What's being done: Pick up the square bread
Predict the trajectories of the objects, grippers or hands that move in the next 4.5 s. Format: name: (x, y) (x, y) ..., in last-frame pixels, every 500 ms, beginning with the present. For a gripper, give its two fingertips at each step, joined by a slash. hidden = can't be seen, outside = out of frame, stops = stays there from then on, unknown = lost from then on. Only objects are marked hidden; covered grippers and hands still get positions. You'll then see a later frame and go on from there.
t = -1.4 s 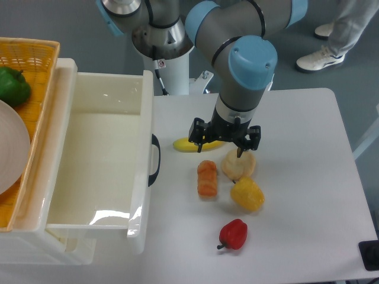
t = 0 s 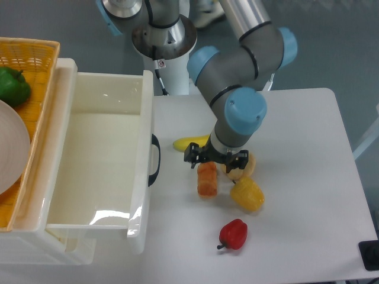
orange-brown rectangular bread: (207, 179) (207, 179) (207, 179) (207, 179) (207, 179) (206, 179) (206, 180) (209, 181) (219, 180) (226, 173)
yellow bell pepper: (247, 194) (247, 194) (247, 194) (247, 194) (247, 194) (248, 193) (254, 190) (263, 189) stops
gripper: (228, 168)/(196, 163) (219, 180)/(189, 175) (217, 185)/(187, 179) (218, 187)/(189, 182) (222, 187)/(192, 181) (225, 188)/(196, 183) (220, 187)/(200, 184) (215, 188)/(206, 186) (226, 189)/(216, 187) (236, 178)/(226, 174)

